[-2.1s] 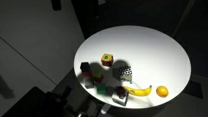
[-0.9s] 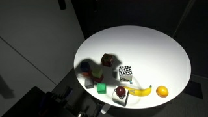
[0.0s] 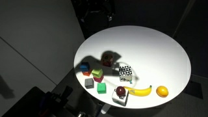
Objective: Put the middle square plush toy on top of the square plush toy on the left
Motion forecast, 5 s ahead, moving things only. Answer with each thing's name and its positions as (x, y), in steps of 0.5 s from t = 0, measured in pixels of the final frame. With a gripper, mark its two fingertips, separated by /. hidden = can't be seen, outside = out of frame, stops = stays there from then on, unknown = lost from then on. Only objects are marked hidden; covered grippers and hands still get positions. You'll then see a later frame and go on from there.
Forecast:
gripper: (108, 27)/(88, 27) (110, 41)/(93, 40) (113, 50)/(97, 47) (115, 48)/(100, 45) (115, 47)/(100, 45) (115, 49)/(100, 46) (120, 54)/(105, 51) (125, 62)/(111, 60) (129, 67)/(115, 65) (131, 66)/(117, 64) (132, 68)/(119, 66)

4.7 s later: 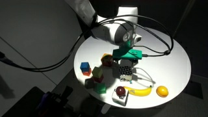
black and white patterned plush cube: (125, 74) (125, 74) (125, 74) (126, 75) (124, 71) (119, 62) (114, 54) (107, 50) (105, 51) stops
gripper: (131, 66)/(118, 65) (132, 69)/(119, 68) (131, 71)/(119, 70) (129, 71)/(123, 71) (128, 67)/(126, 67) (124, 57)/(122, 57) (116, 48)/(115, 48) (109, 45)/(107, 45) (106, 46)/(104, 46) stops

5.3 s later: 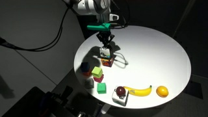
gripper: (107, 47)/(105, 47) (107, 49)/(106, 48) (107, 50)/(106, 49) (108, 51)/(104, 50) (111, 50)/(101, 48) (112, 50)/(101, 48) (111, 45)/(100, 44) (111, 42)/(99, 40) (112, 37)/(99, 35) (108, 35)/(94, 33) (103, 35)/(88, 33)

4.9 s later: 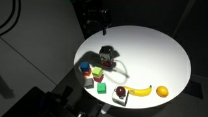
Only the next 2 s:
gripper: (104, 35)/(89, 33) (101, 33)/(84, 31) (97, 32)/(80, 30) (96, 32)/(78, 30) (95, 33)/(77, 30)

